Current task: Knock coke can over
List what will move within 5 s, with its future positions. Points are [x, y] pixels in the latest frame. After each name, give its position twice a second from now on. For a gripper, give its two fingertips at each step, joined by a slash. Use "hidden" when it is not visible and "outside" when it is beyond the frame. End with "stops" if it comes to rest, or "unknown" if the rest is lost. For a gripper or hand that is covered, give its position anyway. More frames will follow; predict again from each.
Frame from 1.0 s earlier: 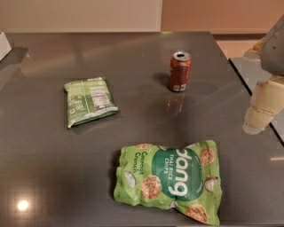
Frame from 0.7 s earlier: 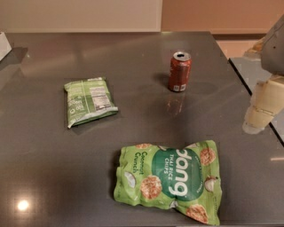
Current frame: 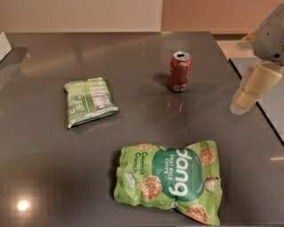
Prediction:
red coke can: [180, 72] [180, 72] [180, 72] [180, 72] [180, 72] [180, 72] [180, 72] [180, 72] [182, 73] [183, 74] [186, 81]
robot gripper: [237, 110]/[238, 46] [215, 99]/[222, 43] [194, 90]/[208, 42] [187, 84]/[203, 43] [184, 79]/[201, 43] [179, 79]/[195, 47] [176, 77]/[188, 54] [175, 75]/[183, 61] [177, 76]/[184, 63] [179, 79]/[185, 65] [183, 86]/[186, 70]

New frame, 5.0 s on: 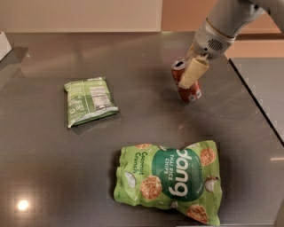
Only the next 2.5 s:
red coke can: [186, 81] [189, 85] [191, 90] [188, 93] [172, 96] [157, 98]
robot gripper: [183, 86]/[186, 70] [186, 91]/[188, 75] [189, 97]/[189, 80] [186, 100]/[185, 83] [186, 108]/[180, 78] [188, 115]/[175, 71]

